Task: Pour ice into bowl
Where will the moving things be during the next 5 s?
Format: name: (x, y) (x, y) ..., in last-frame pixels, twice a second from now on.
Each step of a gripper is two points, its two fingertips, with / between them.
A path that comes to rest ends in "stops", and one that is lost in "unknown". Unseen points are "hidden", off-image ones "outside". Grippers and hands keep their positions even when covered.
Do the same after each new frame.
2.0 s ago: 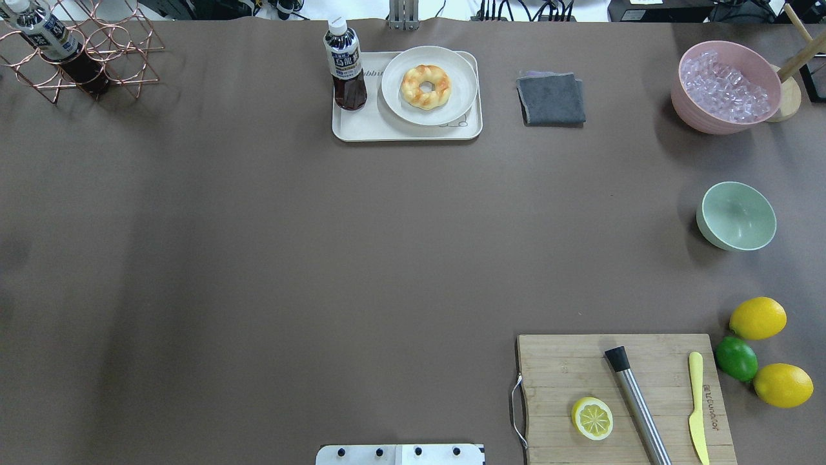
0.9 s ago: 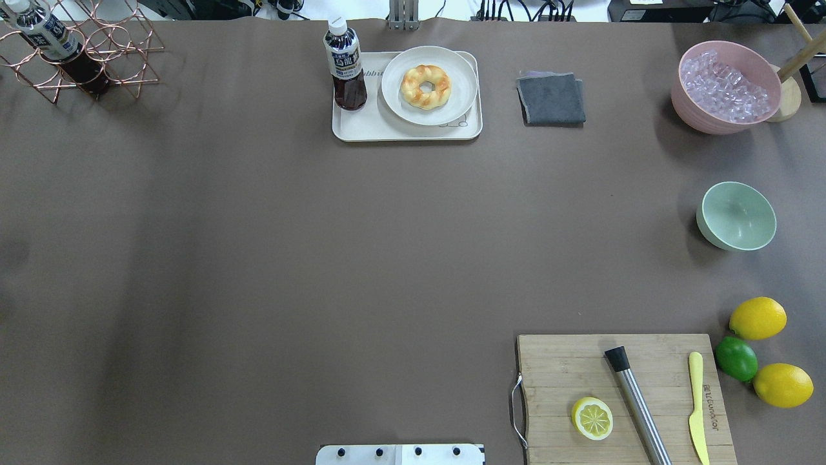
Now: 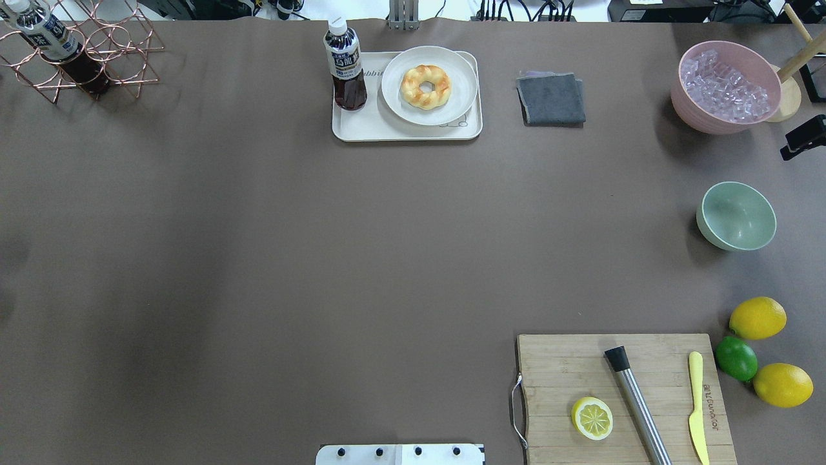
green bowl: (736, 217) (736, 217) (736, 217) (736, 217) (736, 217) (735, 217) (733, 218) (732, 218) (735, 227) (728, 223) (709, 204)
robot's right gripper: (780, 156)/outside (755, 168)/(801, 158) (745, 179)/(787, 168) (740, 191)/(780, 178) (742, 204)/(781, 191) (728, 211)/(766, 199) (733, 216)/(766, 206) (746, 220)/(758, 217) (753, 222)/(756, 221) (748, 217)/(751, 216) (734, 199)/(736, 199)

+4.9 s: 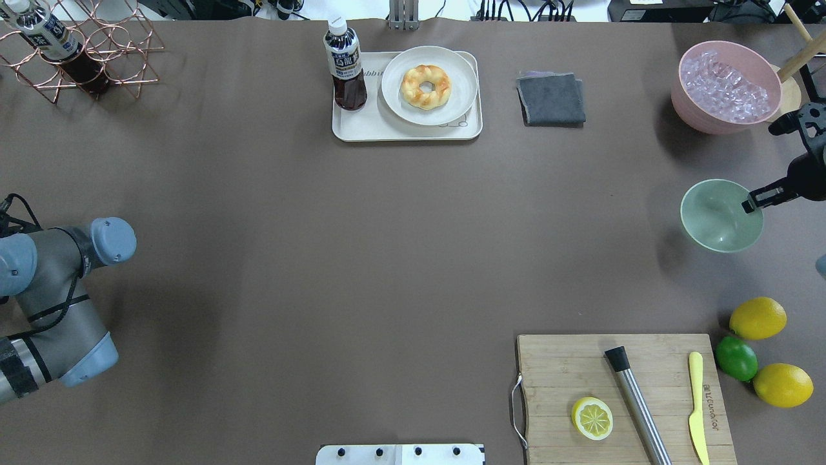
green bowl: (721, 216) (680, 175) (586, 151) (476, 153) (397, 173) (351, 185) (325, 208) (322, 223) (323, 227) (331, 217) (334, 213)
robot's left gripper: outside outside outside outside outside outside outside outside/(12, 189) outside/(19, 186) (6, 213)/(27, 181) (38, 198)/(60, 166)
robot's right gripper: (741, 208)/(743, 207) (704, 170)/(706, 169) (611, 148)/(614, 147) (514, 152)/(517, 152) (434, 175)/(437, 175) (390, 186)/(393, 186) (364, 208)/(366, 208) (353, 228)/(356, 228) (360, 221)/(363, 221) (361, 204)/(389, 205) (384, 161)/(434, 162)

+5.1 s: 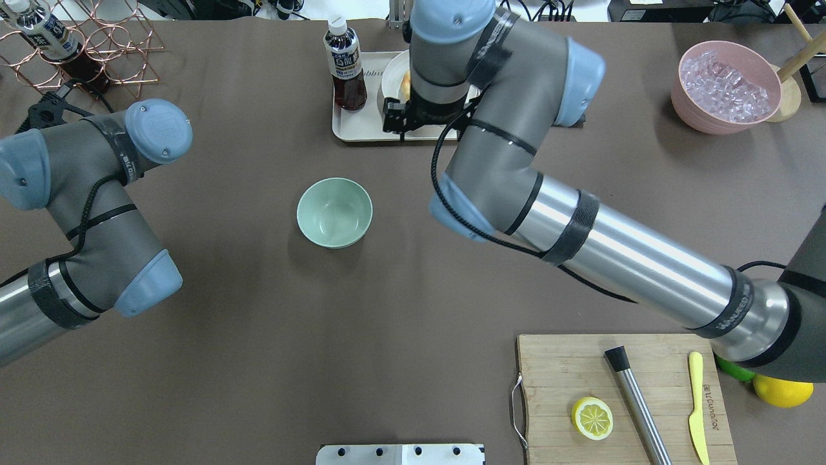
light blue cup: hidden hidden (201, 182) (239, 182) (285, 182) (334, 188) (354, 190) (355, 189) (356, 189) (360, 191) (366, 194)
robot's left gripper: (48, 196)/(70, 163) (101, 187)/(122, 154) (162, 194)/(185, 160) (213, 194)/(234, 160) (263, 196)/(280, 161) (316, 202)/(330, 165) (354, 213)/(365, 177) (369, 206)/(376, 170) (353, 204)/(358, 168) (359, 209)/(361, 172) (370, 214)/(369, 177)
robot's right gripper: (400, 142)/(451, 141) (533, 103)/(583, 96) (686, 117)/(733, 110) (797, 139)/outside outside outside outside outside outside outside outside

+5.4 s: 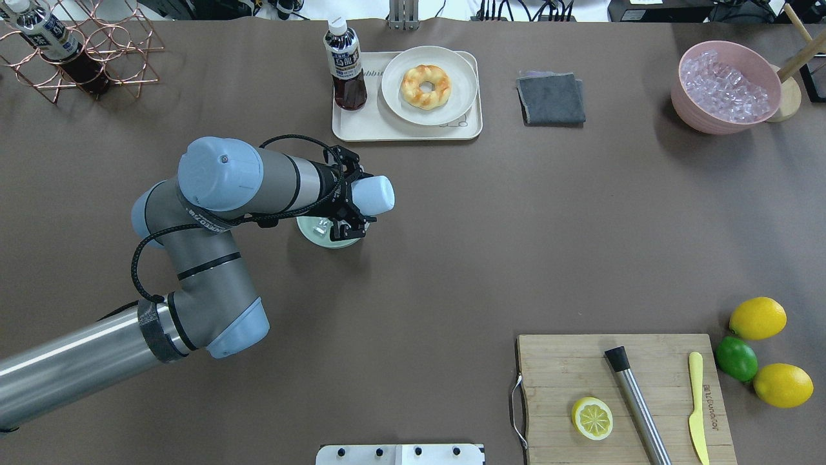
light blue cup: (370, 196) (366, 188) (322, 188) (271, 168) hidden hidden hidden hidden hidden hidden hidden
robot's left gripper: (372, 218)/(369, 180) (369, 209)/(365, 171) (325, 215)/(326, 177) (235, 185)/(242, 142) (129, 171)/(141, 130) outside/(15, 155) outside outside outside outside outside
robot's right gripper: outside outside outside outside outside (803, 136)/outside (673, 132)/(727, 136) (538, 160)/(589, 165) (426, 187)/(475, 192) (363, 198)/(411, 201) (346, 198)/(393, 200)

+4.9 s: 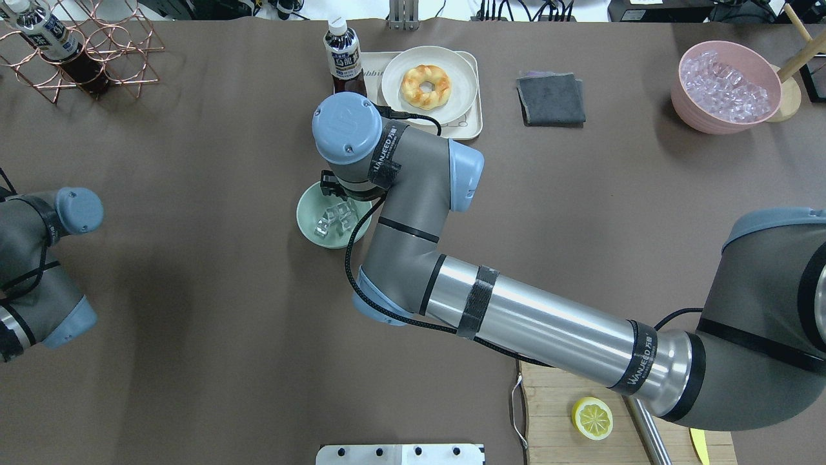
green bowl: (334, 213) (333, 213) (329, 214) (327, 206) (378, 161) (465, 127) (601, 121) (722, 138) (798, 159) (823, 178) (825, 194)
clear ice cubes: (336, 218) (335, 219) (331, 220) (331, 213) (379, 170) (462, 138) (591, 132) (707, 148) (785, 167) (815, 184) (823, 198)
robot's right gripper: (348, 196)/(395, 199) (345, 202)/(389, 204) (353, 213)/(369, 214) (361, 205)/(364, 205) (387, 166)/(390, 166) (490, 121)/(493, 121) (627, 116)/(629, 115) (744, 132)/(746, 131) outside outside outside

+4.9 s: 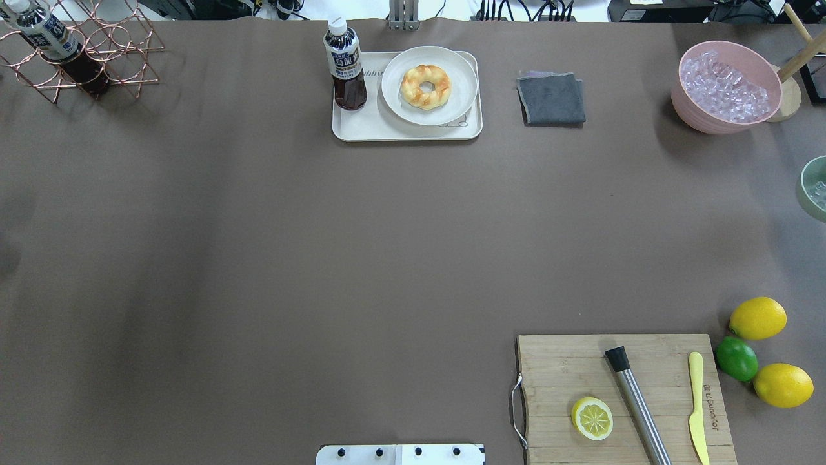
green bowl: (825, 190) (825, 205) (825, 217) (825, 225) stops
clear ice cubes: (822, 195) (824, 207) (825, 216) hidden hidden hidden hidden hidden hidden hidden hidden

